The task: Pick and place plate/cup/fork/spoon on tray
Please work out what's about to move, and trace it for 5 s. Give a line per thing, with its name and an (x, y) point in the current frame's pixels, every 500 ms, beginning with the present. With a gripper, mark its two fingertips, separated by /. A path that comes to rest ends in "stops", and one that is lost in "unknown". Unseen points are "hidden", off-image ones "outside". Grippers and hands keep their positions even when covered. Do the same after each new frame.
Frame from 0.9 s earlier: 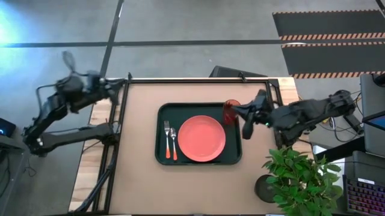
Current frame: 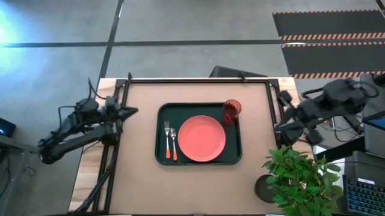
robot's left gripper: (139, 110)/(139, 110) (146, 123)/(146, 123) (146, 129)/(146, 129) (150, 128)/(150, 128) (154, 130)/(154, 130) (152, 142)/(152, 142) (157, 144)/(157, 144) (154, 145)/(154, 145) (152, 145)/(152, 145) (152, 148)/(152, 148) (155, 133)/(155, 133)
robot's right gripper: (276, 129)/(276, 129) (279, 138)/(279, 138) (275, 139)/(275, 139) (257, 146)/(257, 146) (248, 142)/(248, 142) (247, 139)/(247, 139) (247, 140)/(247, 140) (247, 140)/(247, 140) (245, 136)/(245, 136) (242, 134)/(242, 134) (242, 133)/(242, 133)

